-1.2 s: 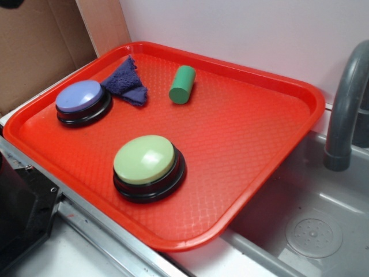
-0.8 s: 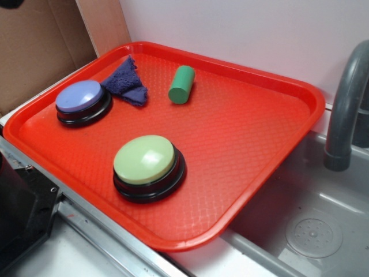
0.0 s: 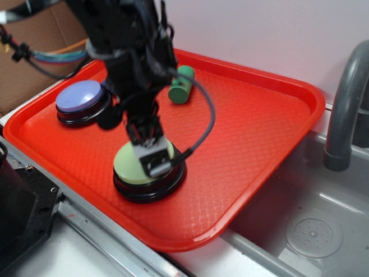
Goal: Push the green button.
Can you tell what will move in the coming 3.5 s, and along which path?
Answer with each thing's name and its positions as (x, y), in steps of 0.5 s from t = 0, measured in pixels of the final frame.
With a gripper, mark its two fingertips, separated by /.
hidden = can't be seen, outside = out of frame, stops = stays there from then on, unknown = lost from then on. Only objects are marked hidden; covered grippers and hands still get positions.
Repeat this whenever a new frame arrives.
green button: (149, 169) (149, 169) (150, 169) (144, 170) (133, 170) stops
robot's right gripper: (148, 120)/(164, 163) (130, 139)/(153, 171) (129, 138)/(153, 170) (158, 144)/(177, 175) (138, 122)/(152, 156) (121, 98)/(134, 129) (109, 83)/(126, 109) (85, 73)/(106, 98)

